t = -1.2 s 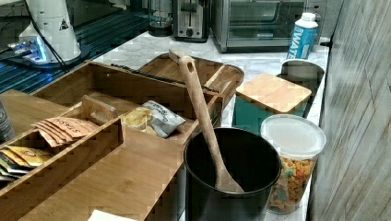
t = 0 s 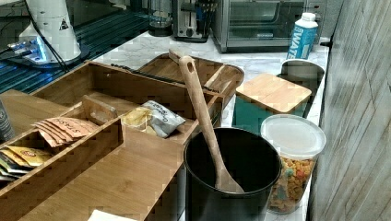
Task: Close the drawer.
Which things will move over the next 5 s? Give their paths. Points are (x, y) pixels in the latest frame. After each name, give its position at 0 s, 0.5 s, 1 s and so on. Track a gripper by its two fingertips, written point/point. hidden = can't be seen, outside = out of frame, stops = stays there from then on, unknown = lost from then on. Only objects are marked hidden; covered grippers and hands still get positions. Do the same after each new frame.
wooden drawer with black handle: (133, 104) (133, 104) (133, 104) (133, 104) (129, 107) (124, 112) (115, 121) (100, 137) (95, 143) stops
silver snack packet: (154, 119) (154, 119) (154, 119) (154, 119) (150, 123) (145, 128) (142, 131) hidden hidden hidden hidden
black robot gripper: (202, 37)/(205, 37) (197, 55)/(200, 55) (192, 66)/(195, 67) (189, 67)/(193, 68) (178, 75)/(181, 76) (164, 85)/(168, 86) (149, 99)/(154, 100) (134, 120)/(139, 121) (129, 127)/(134, 128) (127, 130)/(131, 131) (127, 130)/(132, 132)

